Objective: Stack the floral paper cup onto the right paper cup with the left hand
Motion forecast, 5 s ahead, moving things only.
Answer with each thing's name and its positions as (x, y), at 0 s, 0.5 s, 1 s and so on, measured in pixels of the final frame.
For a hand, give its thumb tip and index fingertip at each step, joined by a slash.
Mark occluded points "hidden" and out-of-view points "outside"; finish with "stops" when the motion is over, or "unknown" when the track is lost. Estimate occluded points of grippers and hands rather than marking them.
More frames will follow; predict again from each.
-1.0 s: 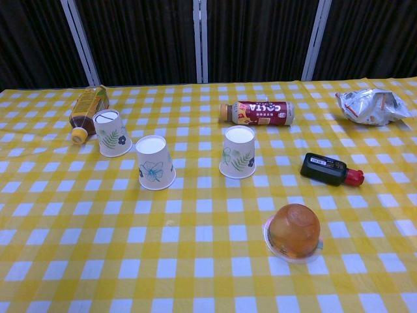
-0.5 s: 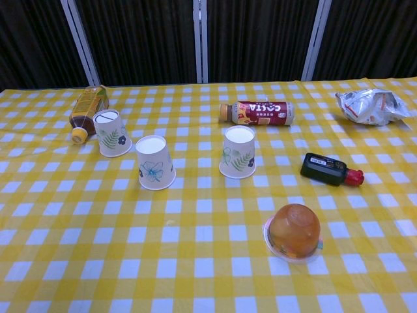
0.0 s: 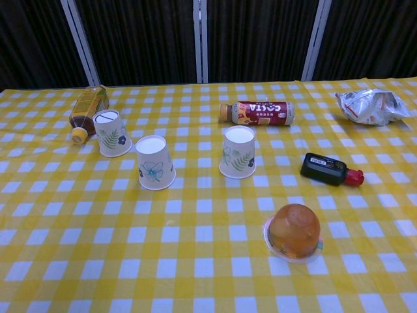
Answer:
floral paper cup with black-marked base: (112, 134) (112, 134) (112, 134) (112, 134) (112, 134) (112, 135) (113, 117) (128, 85) (146, 116) (145, 128) (149, 134)
robot hand: outside outside outside (65, 118)/(85, 92) (79, 123)/(98, 94) (97, 134)/(113, 110) (102, 118)/(117, 95) (114, 87)/(132, 56) (132, 117)/(155, 93) (134, 128)/(155, 106) (134, 136)/(160, 112)

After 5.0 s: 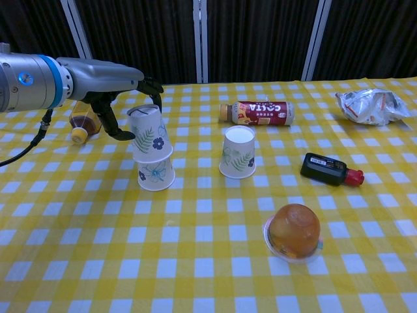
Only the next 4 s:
floral paper cup with black-marked base: (149, 134) (153, 156) (154, 160) (154, 160) (163, 130) (200, 86) (233, 104) (242, 119) (242, 141)
paper cup with blue flower: (154, 164) (154, 164) (154, 164) (155, 164) (164, 134) (202, 89) (234, 108) (242, 123) (241, 144)
robot hand: (134, 136)/(160, 112) (113, 148)/(155, 102) (116, 161)/(152, 123) (140, 164)/(162, 138) (149, 136)/(169, 106) (185, 92)/(204, 56) (219, 110)/(237, 77) (227, 121)/(247, 86) (217, 126)/(247, 75)

